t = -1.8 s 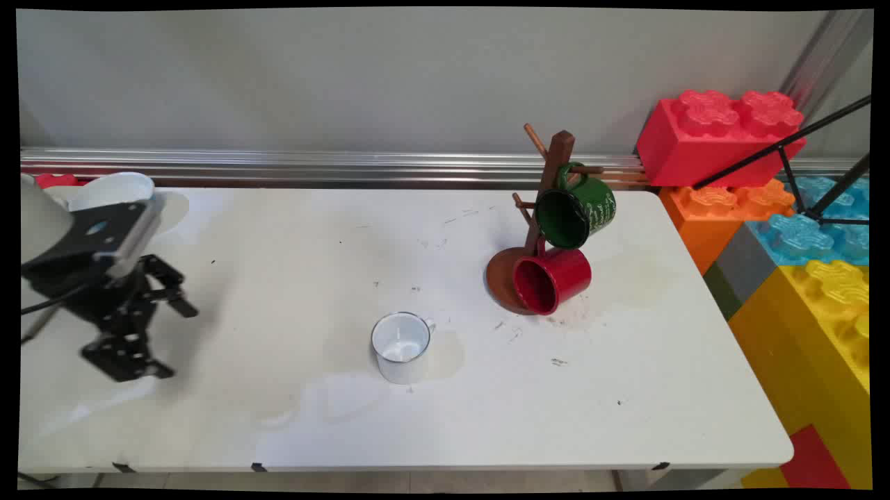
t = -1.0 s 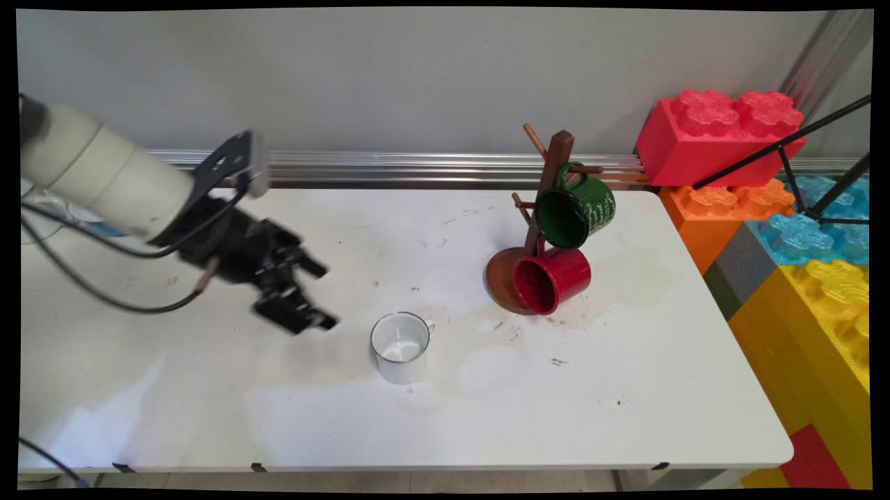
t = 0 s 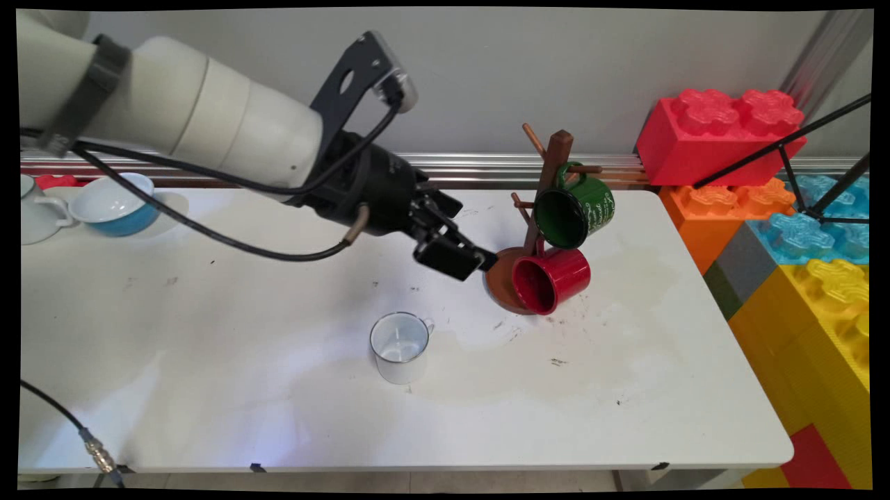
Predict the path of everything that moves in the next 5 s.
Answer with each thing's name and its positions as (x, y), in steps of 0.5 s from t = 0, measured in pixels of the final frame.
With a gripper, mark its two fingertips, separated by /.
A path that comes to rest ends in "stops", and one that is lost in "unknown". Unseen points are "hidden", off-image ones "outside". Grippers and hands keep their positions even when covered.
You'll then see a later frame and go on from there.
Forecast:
black robot gripper: (496, 258)/(462, 207) (513, 239)/(479, 207) (540, 244)/(505, 210) (570, 239)/(534, 206) (601, 233)/(563, 203) (622, 229)/(581, 201) (629, 229)/(585, 201) (632, 230)/(587, 202) (636, 226)/(590, 200) (639, 224)/(592, 199) (642, 221)/(595, 198)

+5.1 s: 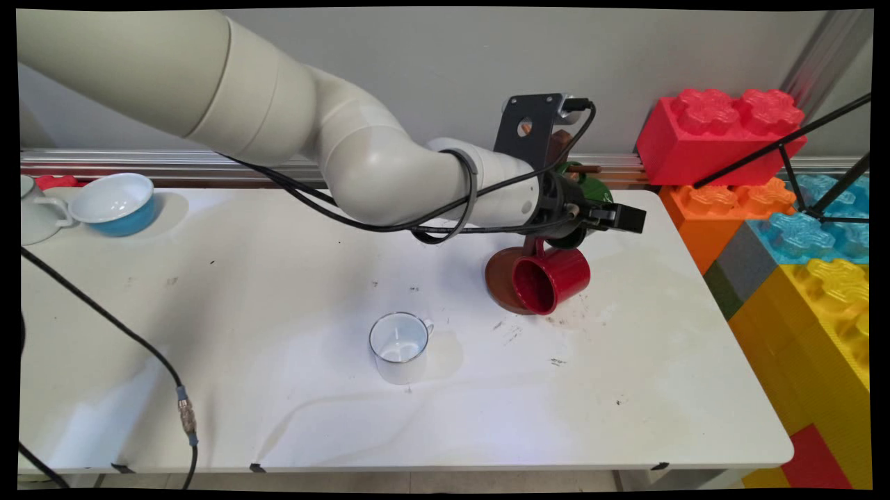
green mug: (576, 210) (576, 210) (572, 208) (567, 207) (569, 206) (580, 204) (593, 202) (606, 200) (617, 209) (604, 216) (570, 224)
black robot gripper: (642, 221)/(595, 197) (627, 217)/(607, 207) (618, 214)/(607, 209) (612, 214)/(601, 208) (614, 213)/(603, 207) (626, 212)/(614, 206) (637, 210)/(627, 204) (649, 207)/(639, 202) (656, 220)/(646, 214) (640, 233)/(632, 226) (607, 242)/(600, 234)

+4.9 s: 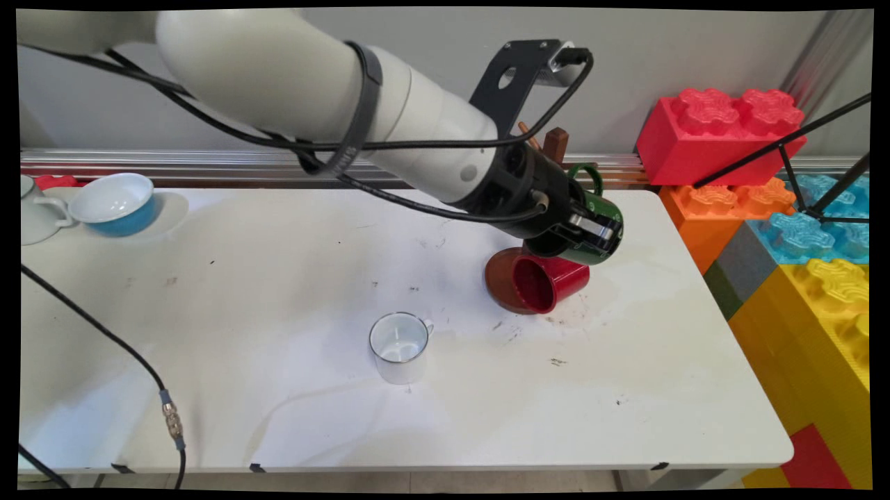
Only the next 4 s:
green mug: (577, 224) (526, 228) (475, 228) (423, 229) (387, 232) (394, 244) (401, 256) (409, 264) (413, 268)
black robot gripper: (613, 242)/(606, 233) (564, 242)/(558, 235) (499, 248)/(495, 241) (433, 256)/(432, 247) (387, 264)/(387, 254) (394, 275)/(394, 265) (402, 286)/(402, 276) (411, 295)/(411, 286) (414, 300)/(414, 290)

